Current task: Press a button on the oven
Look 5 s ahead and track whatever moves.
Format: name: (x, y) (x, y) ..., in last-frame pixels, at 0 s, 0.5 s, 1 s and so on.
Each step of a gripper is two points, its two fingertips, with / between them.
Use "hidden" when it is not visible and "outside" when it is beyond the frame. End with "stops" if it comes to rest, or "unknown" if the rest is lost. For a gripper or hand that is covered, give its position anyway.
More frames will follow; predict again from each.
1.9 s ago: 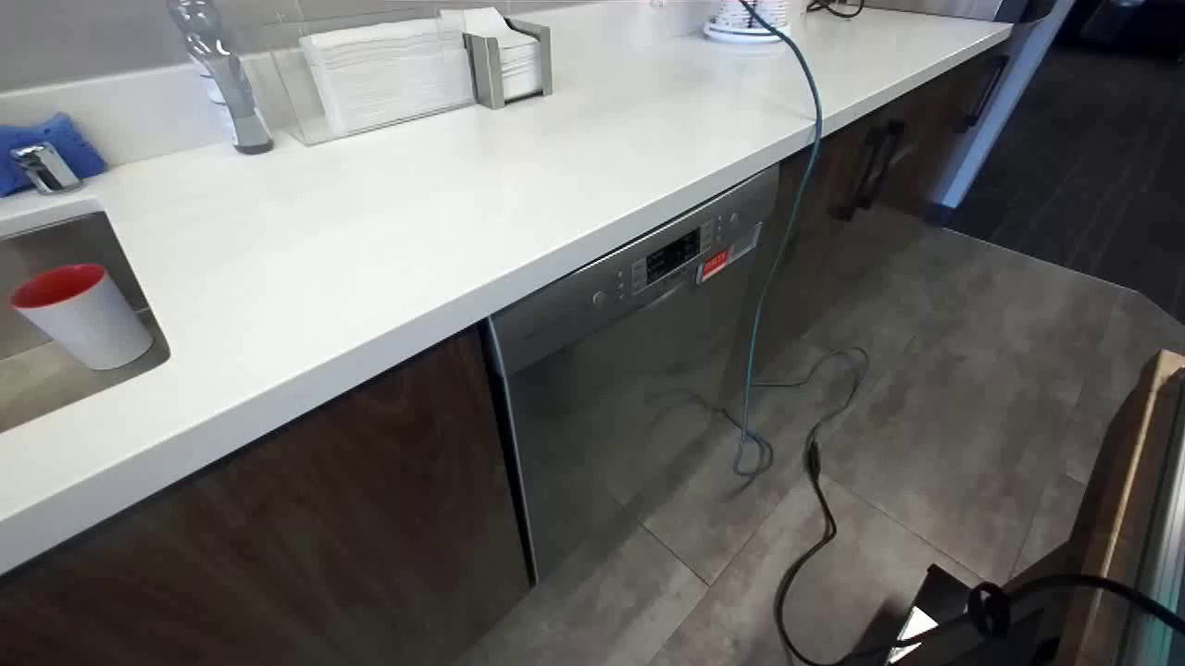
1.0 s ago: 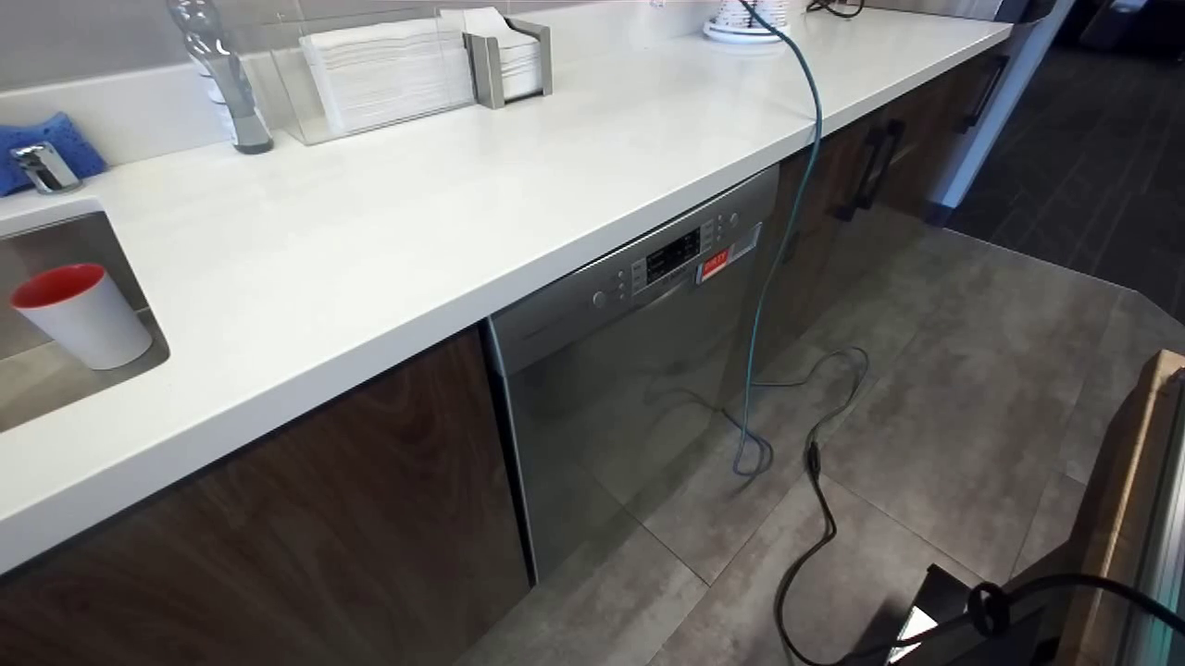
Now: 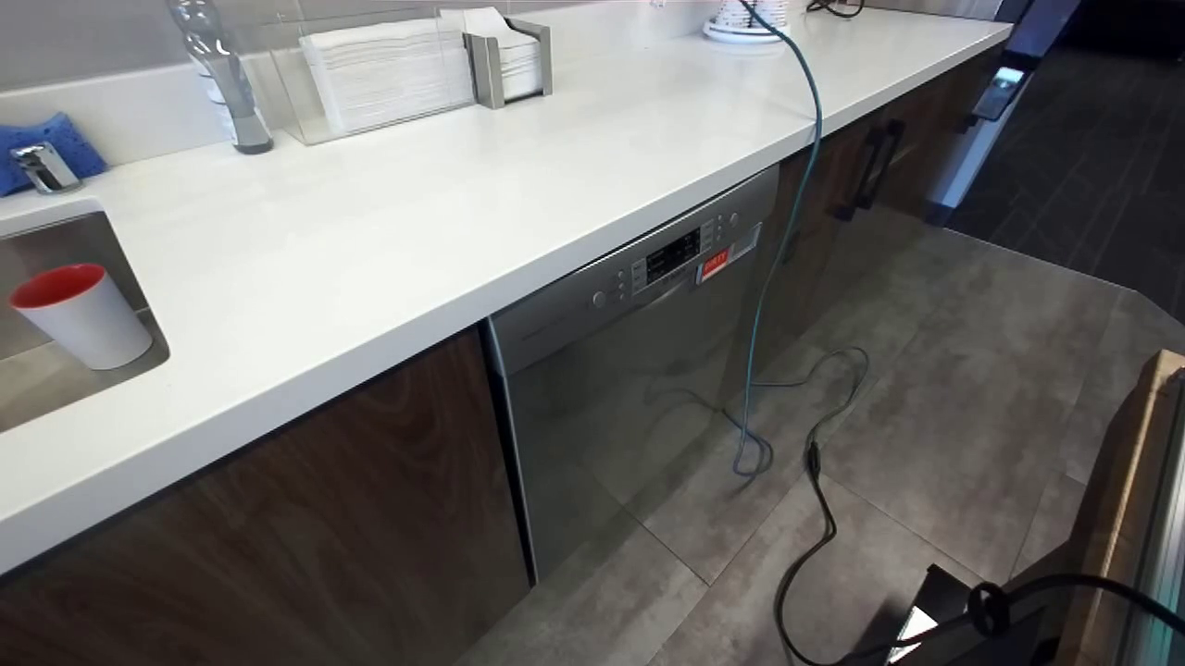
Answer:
gripper: (998, 100)/(983, 116) (927, 149)/(902, 147) (901, 165)/(872, 158) (901, 171)/(869, 160) (879, 200)/(840, 174) (848, 207)/(811, 170) (815, 224)/(794, 202) (773, 225)/(772, 223) (747, 231)/(747, 231) (742, 226)/(742, 225) (744, 220)/(743, 219)

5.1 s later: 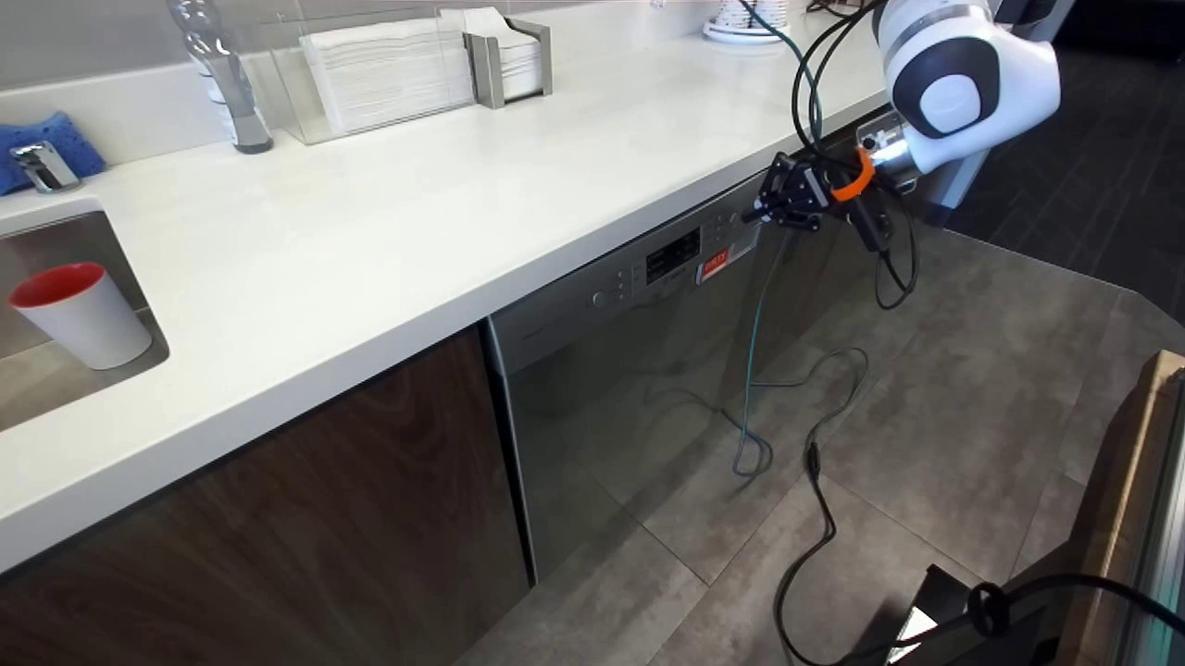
gripper: (744, 219)/(744, 219) (746, 220)/(746, 220) (735, 225)/(735, 224) (735, 225)/(734, 224) (734, 224)/(734, 224) (734, 224)/(734, 224) (734, 224)/(734, 224) (734, 224)/(734, 224) (734, 224)/(734, 224) (751, 216)/(750, 215) (789, 241)/(769, 222)

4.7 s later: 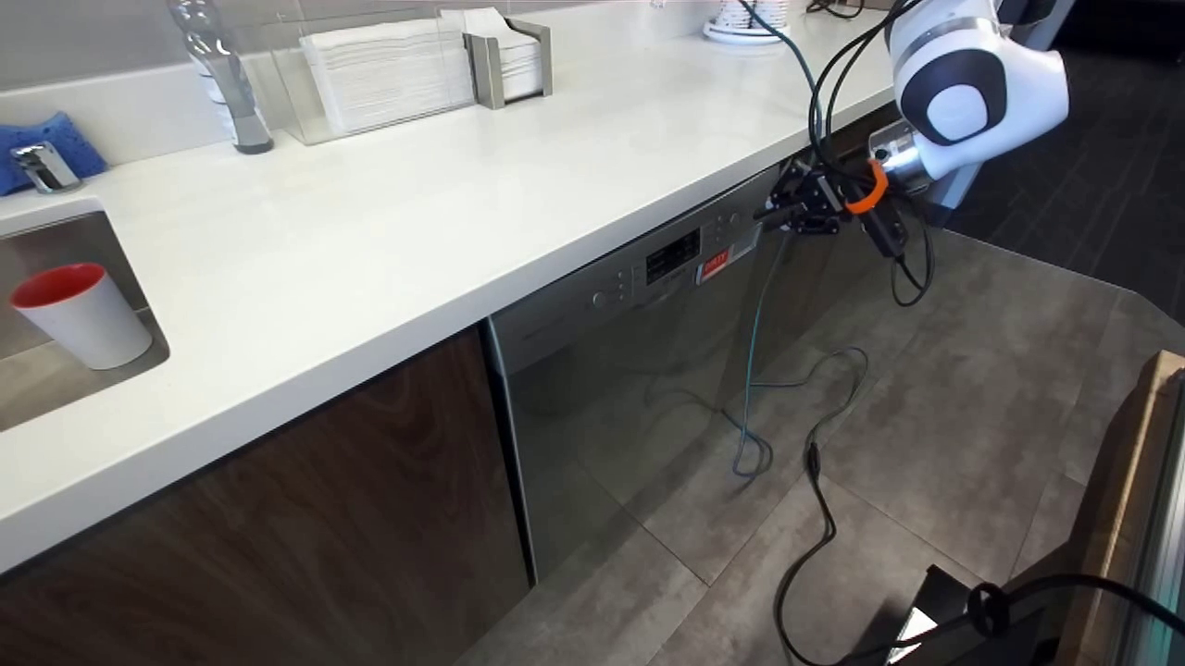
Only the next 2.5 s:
gripper: (764, 228)/(756, 218) (820, 245)/(789, 224) (873, 243)/(830, 235) (884, 227)/(844, 232) (892, 210)/(855, 222) (904, 189)/(871, 203)

